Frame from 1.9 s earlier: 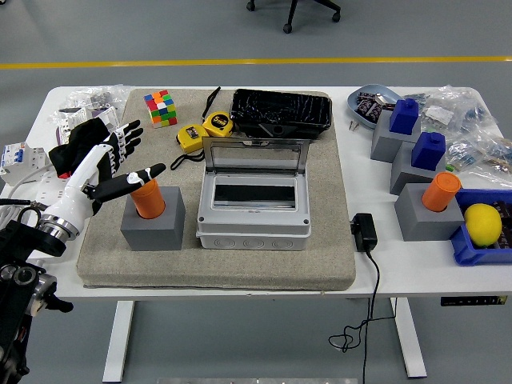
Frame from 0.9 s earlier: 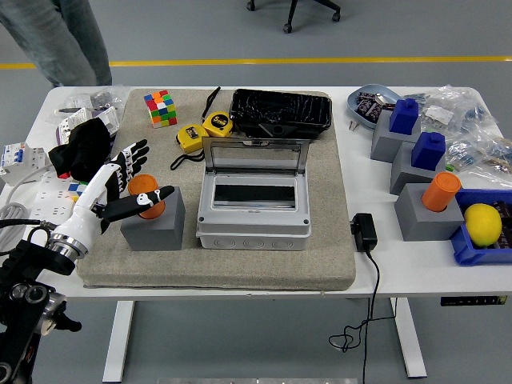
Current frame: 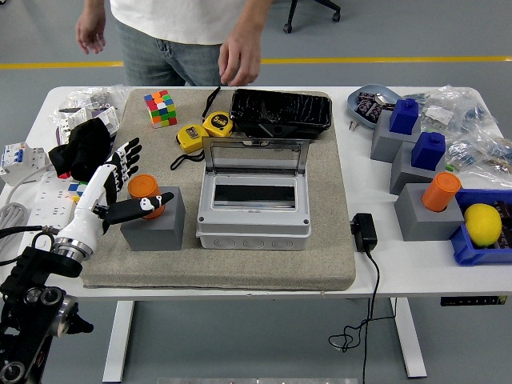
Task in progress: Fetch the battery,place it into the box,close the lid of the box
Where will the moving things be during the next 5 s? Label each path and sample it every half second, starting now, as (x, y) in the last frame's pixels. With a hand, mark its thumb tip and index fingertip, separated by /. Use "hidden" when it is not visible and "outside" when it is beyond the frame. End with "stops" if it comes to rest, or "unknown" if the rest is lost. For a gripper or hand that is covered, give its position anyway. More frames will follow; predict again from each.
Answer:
orange cylindrical battery: (147, 197) (147, 197) (147, 197) (147, 197) (148, 198) (146, 201) (143, 207) (138, 206) (142, 183) (187, 164) (268, 201)
gray block with round hole: (153, 218) (153, 218) (153, 218) (153, 219) (154, 220) (154, 220) (153, 230) stops
left robot hand: (172, 195)/(138, 140) (173, 194)/(134, 142) (177, 197)/(138, 146) (184, 198)/(165, 168) (183, 195)/(169, 181) (185, 194)/(169, 187) (184, 194)/(159, 196) (182, 192)/(155, 193) (188, 165)/(162, 169) (246, 167)/(215, 154) (328, 229)/(303, 177)
human hand on the left: (103, 45)/(98, 53) outside (174, 42)/(171, 49) (179, 41)/(176, 49) (181, 39)/(178, 47) (181, 38)/(178, 46) outside outside outside outside outside
human hand on the right: (222, 74)/(224, 82) (249, 144)/(246, 161) stops

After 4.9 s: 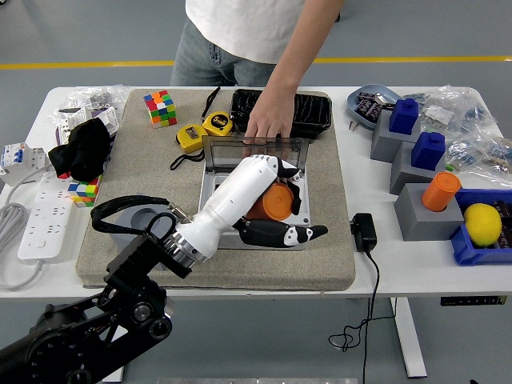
orange cylindrical battery: (265, 202) (280, 200) (288, 196) (271, 186) (271, 188) (269, 187) (270, 193) (272, 199) stops
left robot hand: (326, 230)/(300, 175) (337, 227)/(314, 185) (340, 221)/(321, 188) (322, 205)/(302, 171) (326, 206)/(302, 171) (325, 199)/(298, 170) (324, 202)/(303, 176) (330, 211)/(315, 190) (322, 174)/(311, 166) (289, 88)/(289, 93) (296, 149)/(279, 107)

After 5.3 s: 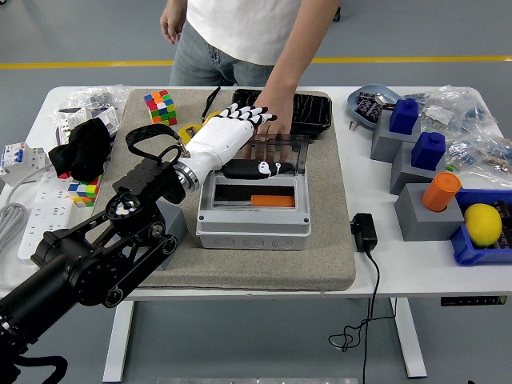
transparent box lid: (256, 154) (256, 154) (256, 158) (256, 169) (255, 186) stops
left robot hand: (292, 166)/(276, 118) (291, 174)/(270, 131) (297, 177)/(279, 141) (301, 195)/(281, 156) (309, 210)/(291, 175) (300, 176)/(290, 147) (217, 74)/(226, 73) (97, 48)/(86, 36) (80, 83)/(36, 55) (64, 97)/(6, 60) (52, 100)/(0, 71)
human hand on the left: (179, 35)/(174, 43) (186, 31)/(182, 38) (184, 32)/(181, 39) (182, 33)/(179, 39) (179, 32)/(176, 38) outside outside outside outside outside outside
human hand on the right: (250, 145)/(246, 161) (250, 145)/(246, 161) (249, 145)/(246, 161) (248, 144)/(246, 160) (247, 142)/(245, 158) (223, 128)/(225, 140) (123, 70)/(135, 66) outside outside outside outside

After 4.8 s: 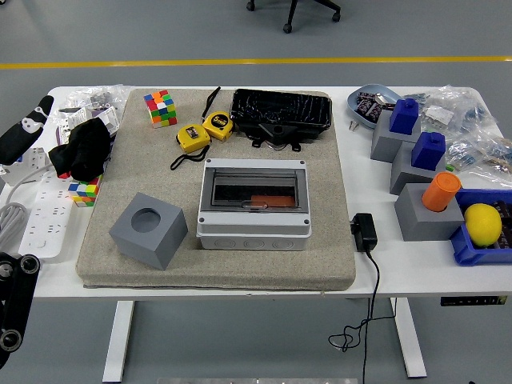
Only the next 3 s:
left robot hand: (50, 98)/(0, 68) (55, 103)/(0, 77) (52, 102)/(2, 78) (46, 99)/(1, 77) (40, 92)/(0, 74) (19, 84)/(15, 77) (28, 102)/(15, 81)

